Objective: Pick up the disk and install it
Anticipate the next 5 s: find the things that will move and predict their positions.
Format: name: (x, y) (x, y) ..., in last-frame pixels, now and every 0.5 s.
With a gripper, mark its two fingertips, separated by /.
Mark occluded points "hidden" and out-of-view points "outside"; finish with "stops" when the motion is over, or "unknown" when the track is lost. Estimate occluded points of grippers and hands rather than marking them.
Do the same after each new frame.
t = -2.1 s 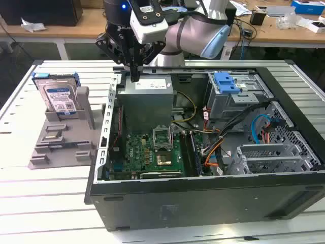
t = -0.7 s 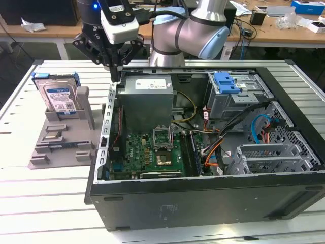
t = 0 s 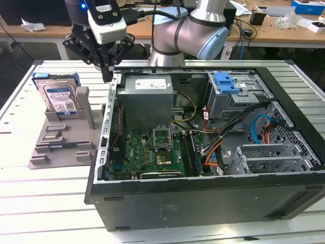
gripper: (109, 79)/(108, 79) (103, 79)/(103, 79) (99, 79)/(99, 79) (96, 79)/(95, 79) (92, 79)/(92, 79) (89, 79)/(88, 79) (85, 79)/(85, 79) (82, 79)/(81, 79) (78, 79)/(77, 79) (75, 79)/(75, 79) (73, 79)/(73, 79)

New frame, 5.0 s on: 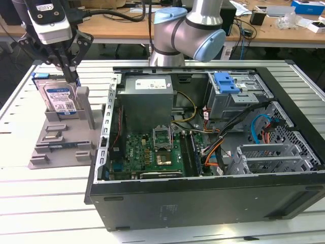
gripper: (73, 79)/(73, 79) (71, 79)/(70, 79) (67, 80)/(67, 79) (63, 80)/(63, 80) (61, 80)/(61, 80) (58, 80)/(58, 80) (55, 80)/(55, 80) (51, 80)/(51, 80) (47, 80)/(47, 80) (43, 80)/(43, 80) (40, 80)/(40, 80)

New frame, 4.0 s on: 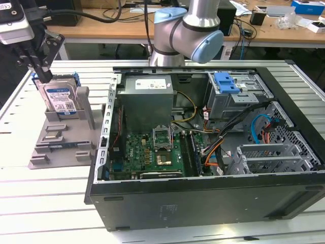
gripper: (47, 80)/(47, 80) (43, 80)/(43, 80) (40, 80)/(40, 80) (37, 80)/(36, 80) (35, 80)/(34, 80) (34, 78)/(34, 78) (32, 77)/(32, 77) (31, 76)/(31, 76) (28, 76)/(28, 76) (26, 75)/(25, 75) (25, 74)/(25, 74)

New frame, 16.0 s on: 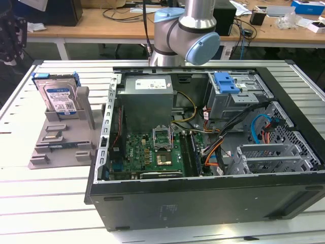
gripper: (21, 72)/(21, 72) (21, 72)/(21, 72) (21, 72)/(21, 72) (20, 72)/(20, 72) (20, 72)/(20, 72) (20, 72)/(20, 73) (20, 72)/(20, 73) (22, 68)/(18, 77) (22, 67)/(17, 77) (26, 62)/(22, 72) (30, 58)/(26, 67)

